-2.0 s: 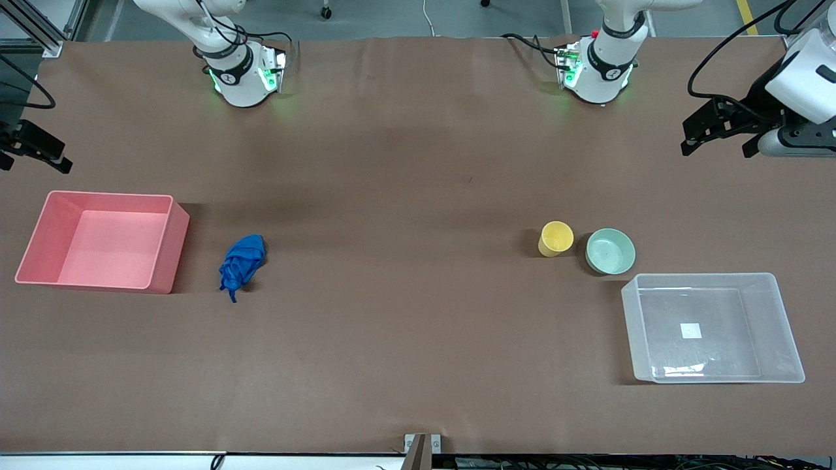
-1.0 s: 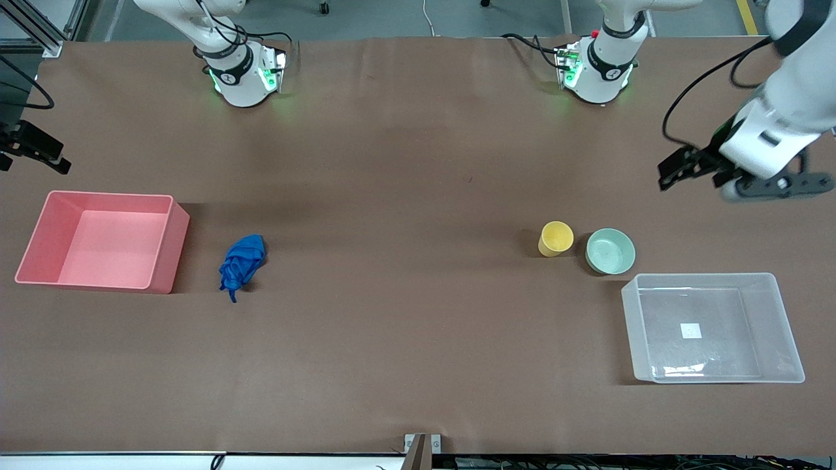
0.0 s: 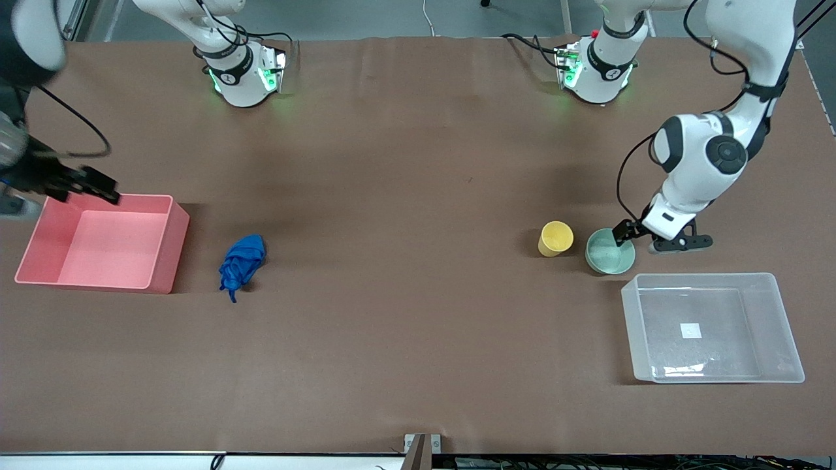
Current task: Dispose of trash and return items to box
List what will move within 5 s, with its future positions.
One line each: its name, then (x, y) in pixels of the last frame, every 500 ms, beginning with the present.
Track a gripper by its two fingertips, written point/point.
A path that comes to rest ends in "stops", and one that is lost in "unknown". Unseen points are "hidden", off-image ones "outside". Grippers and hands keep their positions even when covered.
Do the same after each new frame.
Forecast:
crumpled blue cloth: (242, 264) (242, 264) (242, 264) (242, 264) (242, 263) (211, 252) (141, 229) (133, 232) (137, 241) stops
green bowl: (610, 251) (610, 251) (613, 254) (648, 265) (687, 286) (709, 320) (695, 338) stops
robot's left gripper: (619, 244)/(652, 241) (618, 252)/(639, 250) (634, 254)/(635, 254) (674, 242)/(675, 241) (715, 290)/(716, 290) (731, 323)/(733, 323) (712, 338)/(714, 338) (720, 338)/(743, 338) (663, 279)/(706, 283) (577, 239)/(613, 250) (557, 235)/(590, 247)
robot's right gripper: (68, 197)/(115, 199) (106, 211)/(149, 214) (184, 256)/(222, 258) (212, 267)/(245, 269) (233, 266)/(246, 266) (215, 252)/(220, 253) (86, 223)/(92, 223) (96, 228)/(101, 227) (113, 243)/(134, 241) (54, 235)/(99, 236) (56, 178)/(107, 186)

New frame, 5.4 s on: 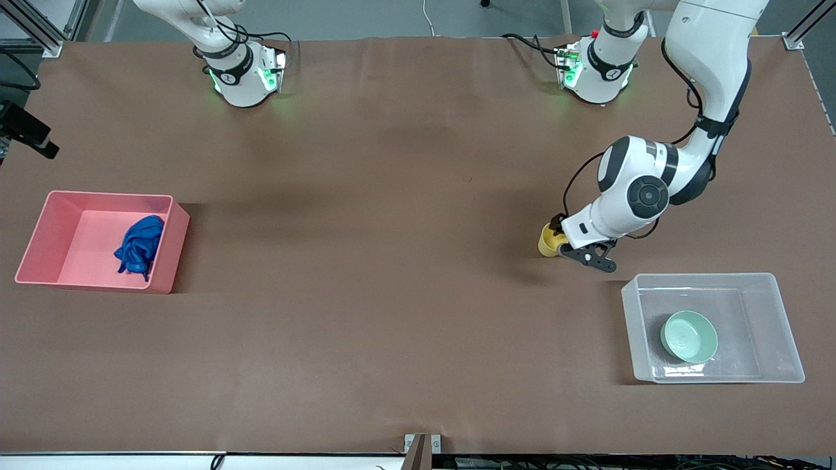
yellow cup: (555, 238) (555, 238) (577, 245) (669, 289) (698, 317) (700, 327) stops
robot's left gripper: (556, 233)/(585, 245) (563, 247)/(569, 249) (587, 251)/(588, 252) (680, 294)/(682, 294) (720, 323)/(721, 323) (709, 334)/(725, 335) (745, 318)/(792, 324) (753, 230)/(803, 238) (749, 179)/(808, 184) (747, 163)/(809, 165) (738, 163)/(798, 165)
robot's right gripper: outside/(54, 155) outside/(43, 164) stops

